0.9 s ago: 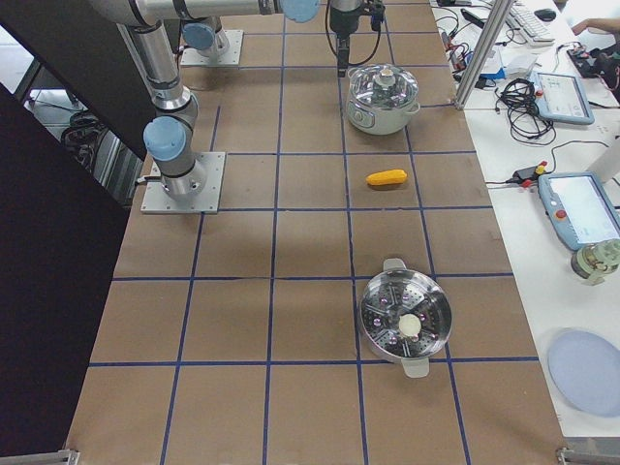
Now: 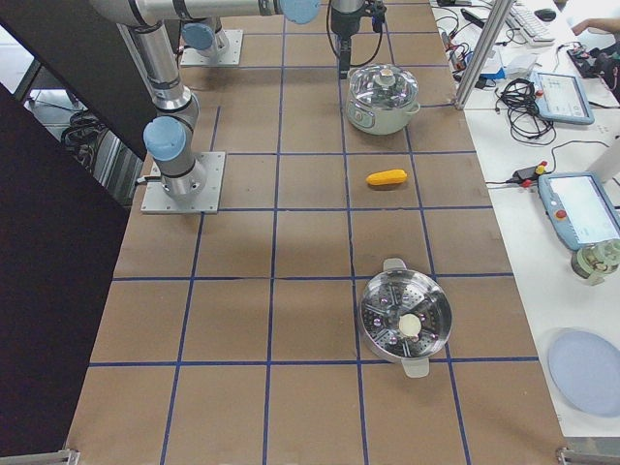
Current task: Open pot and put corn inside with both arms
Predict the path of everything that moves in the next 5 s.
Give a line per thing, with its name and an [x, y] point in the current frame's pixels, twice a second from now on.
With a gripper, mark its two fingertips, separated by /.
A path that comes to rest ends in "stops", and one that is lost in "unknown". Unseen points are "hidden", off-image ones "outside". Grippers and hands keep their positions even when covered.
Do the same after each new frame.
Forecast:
yellow corn cob: [387, 177] [387, 177] [387, 177] [387, 177] [387, 177] [385, 158] [384, 132] [382, 109] [379, 102] stops
glass pot lid: [384, 84] [384, 84] [384, 84] [384, 83] [384, 83] [380, 72] [375, 58] [370, 46] stops
right gripper: [343, 79]/[343, 74] [371, 121]/[371, 114] [386, 148]/[385, 139] [389, 163]/[388, 154] [392, 178]/[391, 169] [393, 164]/[392, 155] [391, 138]/[390, 129] [390, 114]/[389, 106] [385, 108]/[384, 99] [382, 103]/[381, 94] [382, 101]/[381, 92]
left gripper: outside [370, 24]/[370, 17] [374, 35]/[374, 28] [380, 54]/[380, 47] [387, 72]/[386, 66] [384, 67]/[383, 62] [377, 53]/[377, 48] [371, 41]/[371, 36] [372, 41]/[372, 35] [372, 41]/[372, 35] outside

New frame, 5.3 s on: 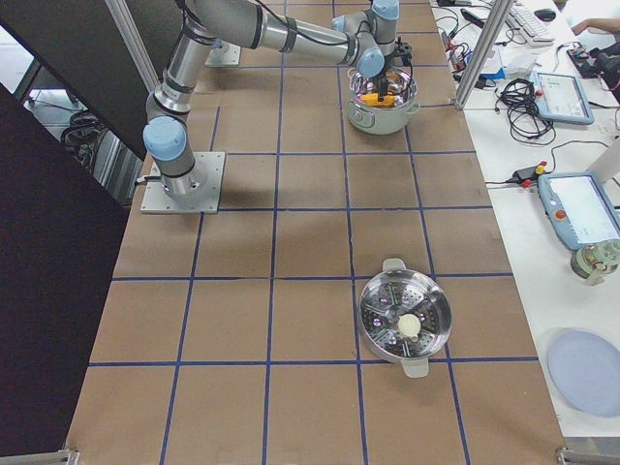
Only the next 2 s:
right gripper: [383, 101]/[382, 91] [364, 91]/[363, 82] [345, 81]/[345, 74] [334, 76]/[334, 69] [333, 76]/[333, 69]

